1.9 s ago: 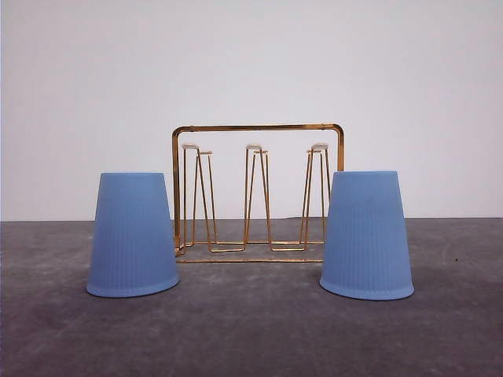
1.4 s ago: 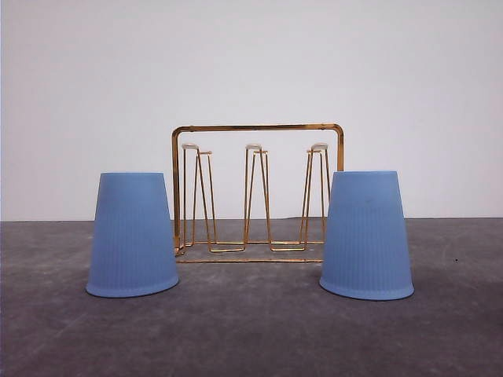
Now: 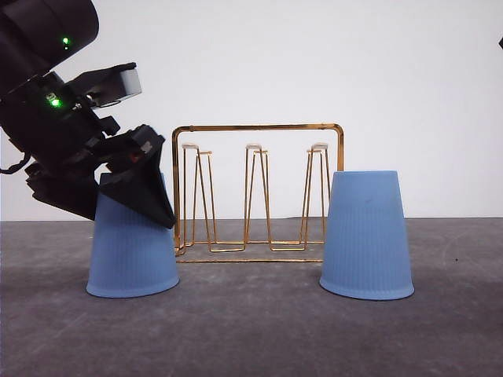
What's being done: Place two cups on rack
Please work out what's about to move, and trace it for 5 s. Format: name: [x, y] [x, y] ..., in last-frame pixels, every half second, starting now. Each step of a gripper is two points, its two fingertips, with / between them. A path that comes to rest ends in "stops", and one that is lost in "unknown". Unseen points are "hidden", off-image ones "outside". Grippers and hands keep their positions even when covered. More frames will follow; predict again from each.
blue ribbed cup: [132, 237] [148, 205] [165, 174] [179, 170] [181, 182] [182, 187] stops
blue ribbed cup: [366, 238] [366, 238] [366, 238] [366, 238] [366, 238] [366, 238] [366, 238] [364, 176] [361, 74] [335, 86] [319, 151]
robot's left gripper: [145, 211]/[178, 206] [144, 183]/[164, 177] [165, 40]/[184, 31] [185, 144]/[204, 140] [170, 172]/[203, 166] [74, 138]/[113, 120] outside/[23, 102] outside/[21, 91] outside/[21, 91] outside/[31, 81] outside/[30, 82]
robot's right gripper: outside outside outside outside outside [475, 60]/outside [370, 136]/[409, 156] [341, 218]/[365, 226] [351, 117]/[375, 130] [318, 24]/[339, 35] [294, 155]/[318, 161]

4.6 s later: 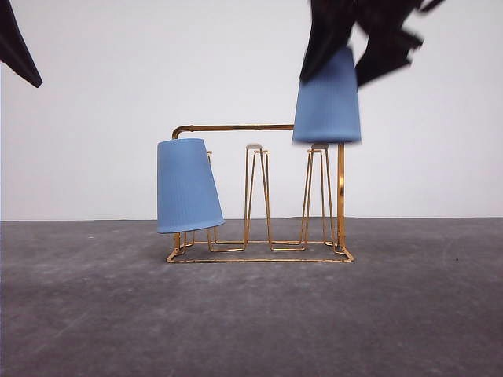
blue ribbed cup: [328, 97] [317, 164] [314, 186] stops
robot's left gripper: outside/[31, 81] outside/[30, 82] outside/[27, 85] outside/[19, 92] outside [3, 98]/[3, 98] outside outside outside stops
robot's right gripper: [306, 87]/[327, 95] [288, 172]/[322, 181] [340, 106]/[379, 121] [395, 102]/[435, 121] [439, 156]/[444, 159] [436, 150]/[439, 151] [436, 150]/[439, 151] [436, 150]/[438, 151] [436, 150]/[438, 151] [476, 130]/[479, 131] outside

